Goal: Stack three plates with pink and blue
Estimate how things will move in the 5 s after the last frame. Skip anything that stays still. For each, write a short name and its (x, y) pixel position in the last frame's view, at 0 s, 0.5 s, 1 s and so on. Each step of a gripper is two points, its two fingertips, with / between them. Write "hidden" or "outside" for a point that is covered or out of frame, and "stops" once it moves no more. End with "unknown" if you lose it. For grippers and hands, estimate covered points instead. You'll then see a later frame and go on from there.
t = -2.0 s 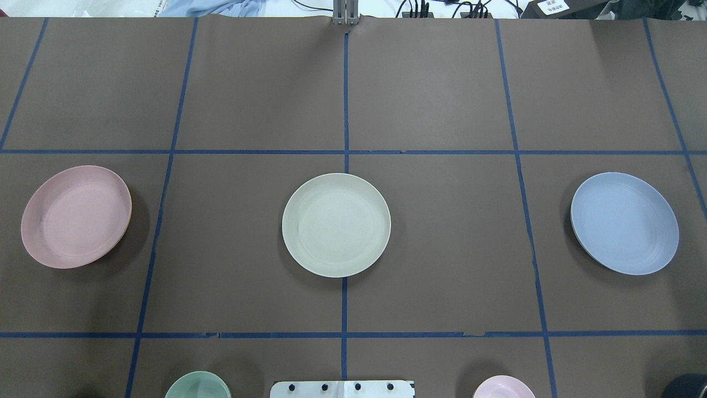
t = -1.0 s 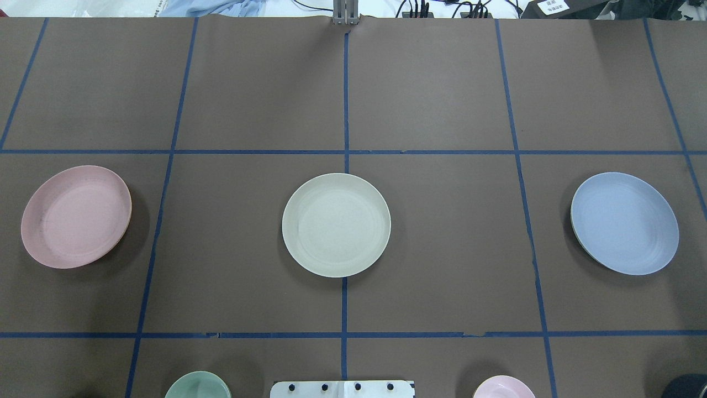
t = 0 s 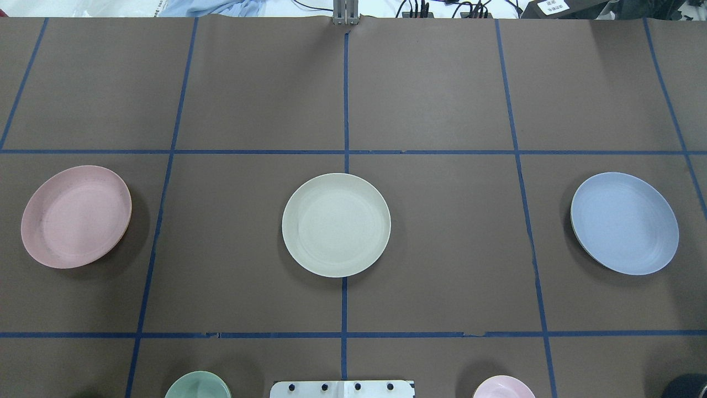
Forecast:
pink plate: (76, 217) (76, 217) (77, 217) (78, 217) (79, 218) (82, 220) (103, 215) (136, 206) (194, 205) (303, 220) (339, 225)
robot's left gripper: outside outside outside (2, 184)/(34, 196) (33, 198)/(50, 204) (41, 203)/(42, 204) (54, 200)/(55, 200) (87, 186)/(89, 186) (202, 187)/(203, 187) (282, 216)/(284, 216) (285, 217)/(288, 217)

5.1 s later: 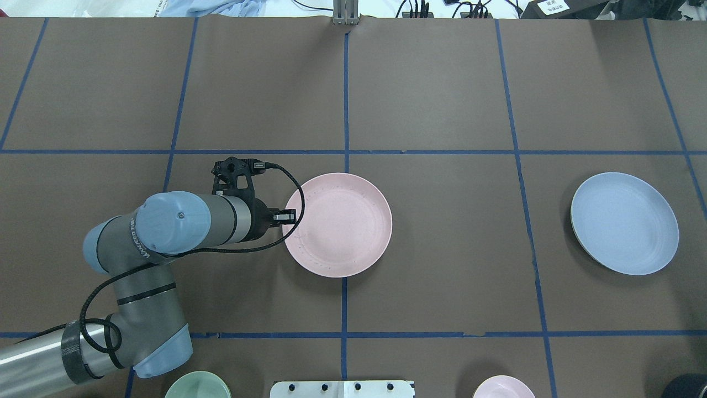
blue plate: (624, 223) (624, 223) (624, 223) (624, 223) (625, 224) (626, 227) (614, 233) (558, 198) (445, 182) (382, 193) (341, 214)
robot's left gripper: (282, 216)/(289, 216) (232, 181)/(269, 191) (134, 148)/(168, 170) (104, 137)/(138, 162) stops
robot's right gripper: outside outside outside (687, 225)/outside (670, 235)/(701, 231) (663, 233)/(682, 230) (653, 219)/(657, 219) (611, 192)/(613, 192) (477, 183)/(478, 184) (401, 210)/(403, 210) (380, 217)/(388, 217)

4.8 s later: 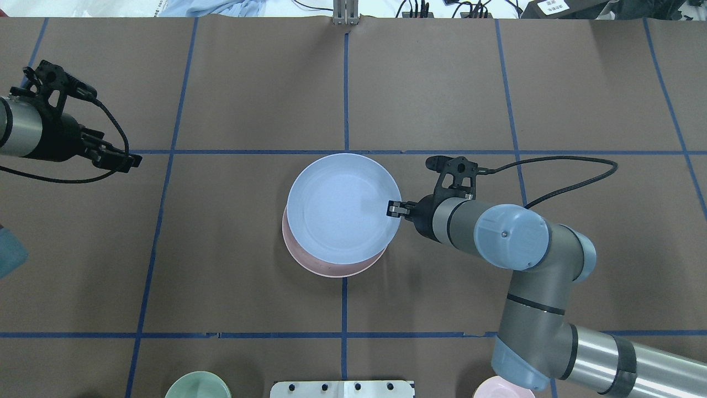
blue plate: (344, 209) (336, 222) stops
robot's left gripper: (104, 139)/(138, 161) (104, 139)/(138, 161) (93, 144)/(128, 165) (18, 131)/(57, 149) outside outside outside outside stops
robot's right gripper: (385, 217)/(388, 217) (379, 211)/(404, 213) (429, 184)/(474, 185) (544, 161)/(587, 151) (690, 175)/outside outside outside stops

